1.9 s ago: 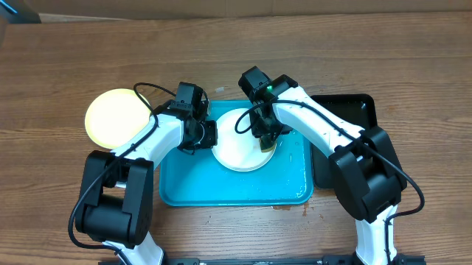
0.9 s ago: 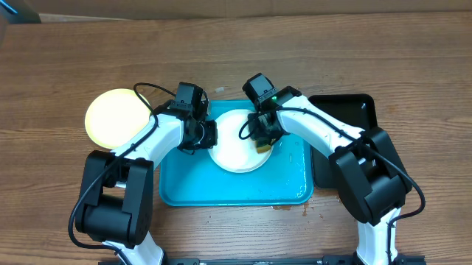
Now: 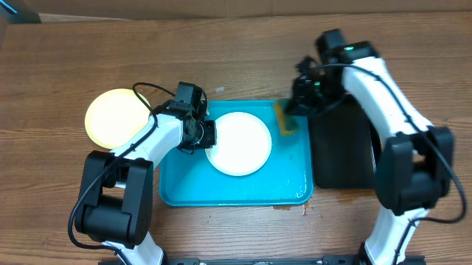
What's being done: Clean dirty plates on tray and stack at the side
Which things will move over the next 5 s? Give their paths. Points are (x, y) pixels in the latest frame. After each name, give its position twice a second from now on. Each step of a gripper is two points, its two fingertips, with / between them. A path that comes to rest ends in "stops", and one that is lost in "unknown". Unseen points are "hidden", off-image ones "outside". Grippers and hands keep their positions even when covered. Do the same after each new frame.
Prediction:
white plate: (238, 144) (238, 144) (238, 144) (240, 145) (225, 115) (279, 90) (341, 98) (349, 97) (347, 90) (327, 95) (268, 104)
green and yellow sponge: (285, 117) (346, 135) (344, 137) (344, 135) (344, 135) (344, 135) (344, 135) hidden hidden (344, 135) (344, 135)
robot's left gripper: (207, 142)/(212, 141) (205, 141)/(215, 140) (205, 142)/(215, 141) (207, 148)/(207, 148) (192, 110)/(192, 110) (244, 76)/(245, 76) (317, 91)/(317, 91) (338, 85)/(338, 85) (336, 77)/(336, 77) (303, 88)/(303, 88) (209, 79)/(209, 79)
robot's right gripper: (292, 114)/(292, 114) (345, 127)/(346, 127) (336, 124)/(361, 131) (403, 95)/(432, 119) (416, 95)/(444, 120) stops

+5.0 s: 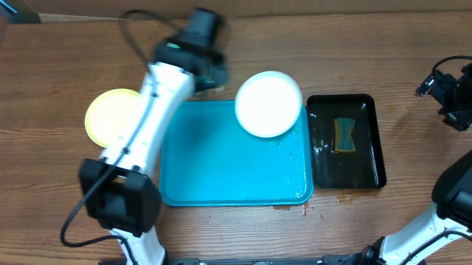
white plate: (268, 104) (228, 118) (228, 118) (228, 118) (231, 123) (219, 120) (150, 97) (107, 113) (113, 118) (117, 118) (118, 118)
robot's left gripper: (209, 79)/(209, 79) (129, 112)/(154, 93) (175, 126)/(201, 116) (187, 129)/(211, 123) (195, 131)/(206, 128) (194, 120)/(195, 120) (107, 121)/(108, 121) (81, 134)/(81, 133) (75, 144)/(100, 116) (95, 133)/(121, 109) (95, 133)/(121, 109)

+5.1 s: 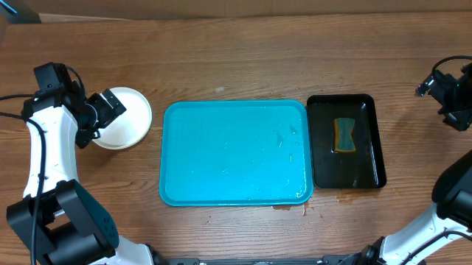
robot's left gripper: (95, 133)/(121, 109) (95, 133)/(121, 109) (95, 133)/(122, 109) (96, 133)/(122, 109) (96, 133)/(122, 109) (96, 133)/(122, 109) (96, 133)/(122, 109) (96, 133)/(122, 109) (96, 133)/(122, 109) (96, 133)/(122, 109) (113, 118)/(143, 97)
robot's right gripper: (416, 95)/(444, 120) (442, 73)/outside (457, 77)/outside (464, 149)/outside (418, 154)/outside (377, 140)/(420, 137) (359, 143)/(396, 144) (355, 146)/(390, 150) stops

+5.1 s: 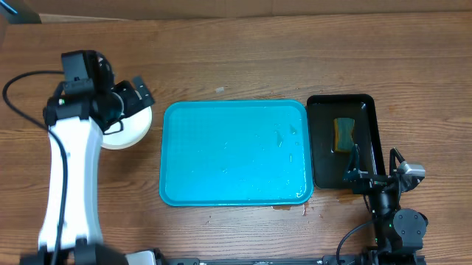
robot's left gripper: (117, 110)/(150, 91) (112, 117)/(152, 101) (114, 152)/(155, 138) (105, 130)/(142, 122) (96, 145)/(134, 147) (117, 146)/(150, 143) (133, 158)/(166, 152) (132, 155)/(172, 155) stops

